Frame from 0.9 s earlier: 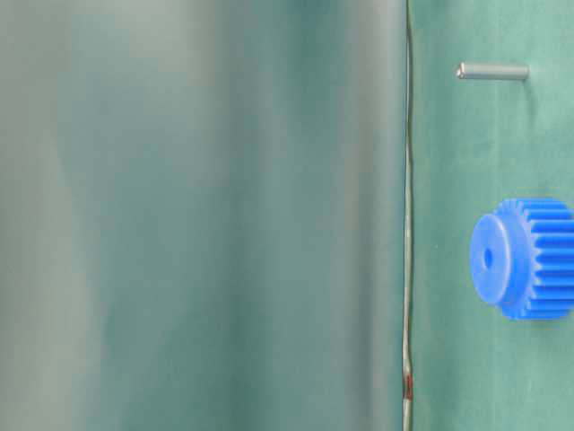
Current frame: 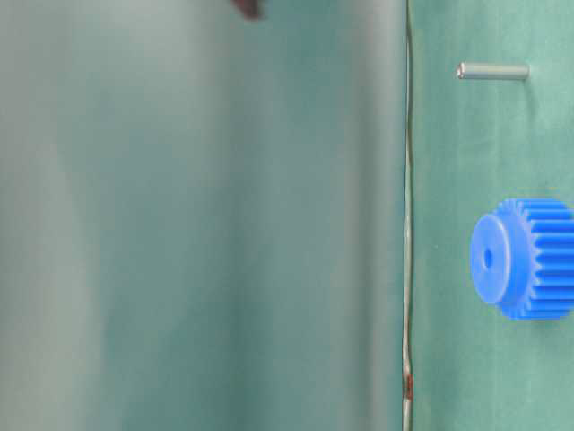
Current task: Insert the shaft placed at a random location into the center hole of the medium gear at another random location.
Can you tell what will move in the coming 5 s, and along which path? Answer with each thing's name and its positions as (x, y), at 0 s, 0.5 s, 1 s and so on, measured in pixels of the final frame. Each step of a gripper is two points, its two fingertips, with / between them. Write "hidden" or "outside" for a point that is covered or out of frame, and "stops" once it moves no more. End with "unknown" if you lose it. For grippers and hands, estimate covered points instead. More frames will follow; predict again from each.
silver metal shaft: (493, 71) (493, 71) (493, 71) (493, 71) (484, 73) (393, 83) (393, 129) (398, 243) (431, 255) (453, 261) (437, 265)
black robot gripper: (255, 18)/(249, 13) (400, 70)/(379, 70) (474, 81)/(447, 74) (471, 84)/(459, 82) (458, 88)/(451, 85) (369, 97)/(364, 94) (368, 144)/(362, 141) (369, 258)/(364, 254) (401, 271)/(396, 267) (423, 281)/(418, 276) (407, 286)/(401, 281)

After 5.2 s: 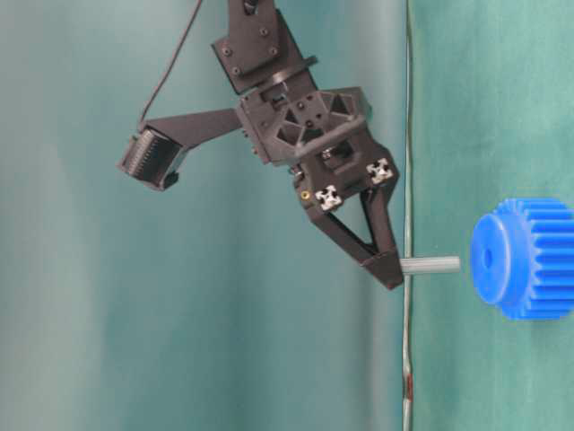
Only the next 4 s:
silver metal shaft: (424, 266) (433, 265) (455, 263) (458, 263) (499, 262) (509, 261) stops
black robot gripper: (394, 286)/(388, 281) (402, 286)/(396, 281) (434, 284)/(428, 280) (438, 285)/(433, 280) (471, 282)/(466, 277) (479, 281)/(474, 277) (480, 280)/(474, 277) (468, 296)/(451, 280) (297, 289)/(286, 276)

